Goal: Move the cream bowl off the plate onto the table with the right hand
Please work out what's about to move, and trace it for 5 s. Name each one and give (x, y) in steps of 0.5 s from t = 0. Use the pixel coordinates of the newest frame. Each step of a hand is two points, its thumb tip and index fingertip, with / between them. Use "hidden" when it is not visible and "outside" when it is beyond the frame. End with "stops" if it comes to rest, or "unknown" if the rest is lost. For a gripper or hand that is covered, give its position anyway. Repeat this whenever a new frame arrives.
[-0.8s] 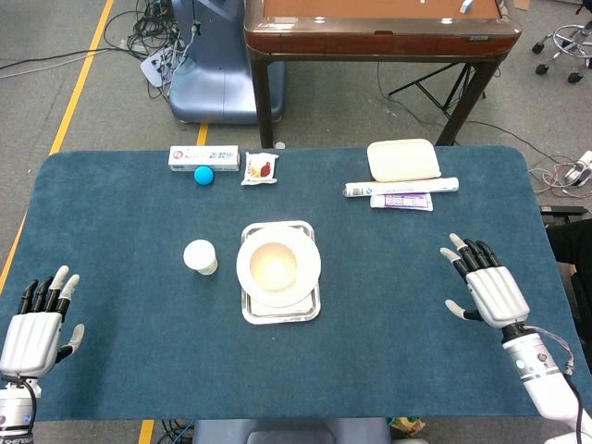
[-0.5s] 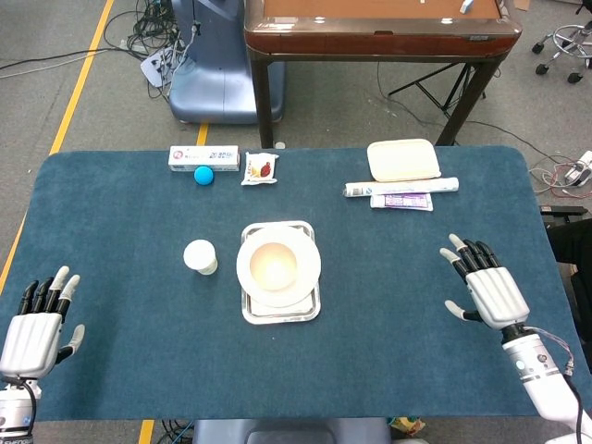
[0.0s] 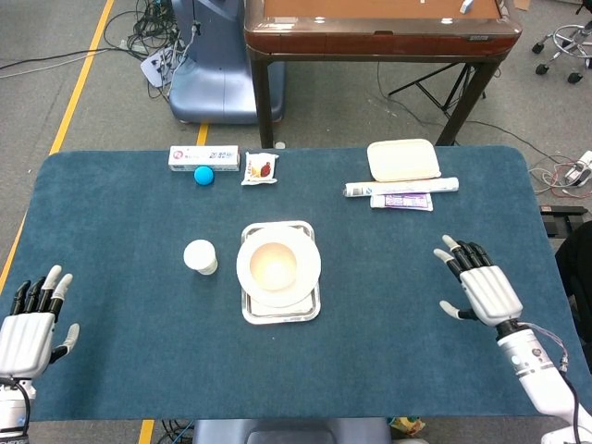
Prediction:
left robot hand: (76, 325)/(70, 275) (76, 323)/(70, 274) (73, 321)/(66, 272) (70, 319)/(61, 270) (67, 317)/(58, 269) (66, 318)/(57, 268) (67, 318)/(57, 268) (64, 318)/(55, 268) (61, 318)/(51, 268) (58, 318)/(46, 268) (56, 317)/(44, 268)
right robot hand: (440, 302)/(434, 251) (440, 300)/(429, 245) (406, 293)/(388, 241) (373, 287)/(347, 237) (356, 285)/(330, 238) (346, 281)/(320, 240) (335, 278)/(311, 239) (318, 283)/(292, 240) (296, 290)/(268, 245) (284, 293)/(256, 249) (279, 293)/(251, 250)

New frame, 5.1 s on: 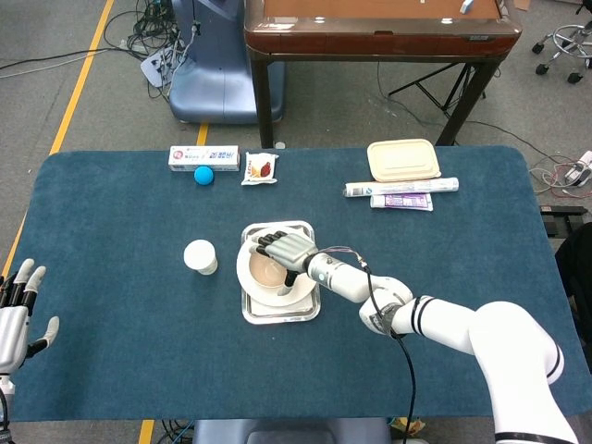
cream bowl: (272, 265) (272, 265) (270, 263) (276, 259) (301, 261) (348, 274) (362, 286) (364, 293) stops
left robot hand: (56, 317)/(43, 267) (58, 318)/(46, 268) (57, 318)/(45, 268) (60, 318)/(49, 268) (65, 318)/(55, 268) (72, 317)/(64, 268) (74, 316)/(66, 268) (71, 316)/(62, 267) (71, 316)/(63, 267) (71, 315)/(63, 267) (76, 316)/(69, 267)
right robot hand: (278, 293)/(250, 250) (278, 290)/(252, 248) (277, 287)/(255, 246) (282, 284)/(258, 244) (307, 286)/(282, 245) (352, 300)/(327, 255) (368, 313)/(343, 268) (375, 322)/(346, 276) (386, 326)/(355, 274) (402, 311)/(375, 258) (444, 308)/(438, 251)

